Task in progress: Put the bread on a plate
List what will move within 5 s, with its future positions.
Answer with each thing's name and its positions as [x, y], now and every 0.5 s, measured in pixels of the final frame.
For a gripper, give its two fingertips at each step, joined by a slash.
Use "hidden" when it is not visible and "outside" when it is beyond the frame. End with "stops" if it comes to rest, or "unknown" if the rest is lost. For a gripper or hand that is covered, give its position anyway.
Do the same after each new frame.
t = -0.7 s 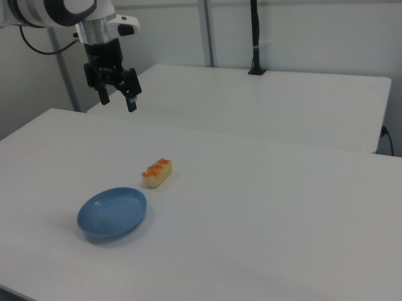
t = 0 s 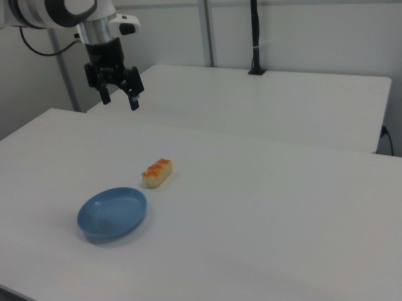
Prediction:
bread with orange topping: [157, 173] [157, 173] [157, 173] [157, 173] [156, 173] [156, 172] [143, 168] [132, 176] [122, 193] [113, 207] [113, 207]
gripper: [136, 109]/[110, 104] [145, 116]/[120, 111] [154, 130]/[130, 125] [164, 155]/[141, 150] [170, 171]/[148, 166] [166, 174]/[154, 171] [161, 164]/[150, 161] [135, 177]/[123, 175] [120, 204]/[108, 200] [125, 209]/[110, 203] [125, 188]/[103, 181]

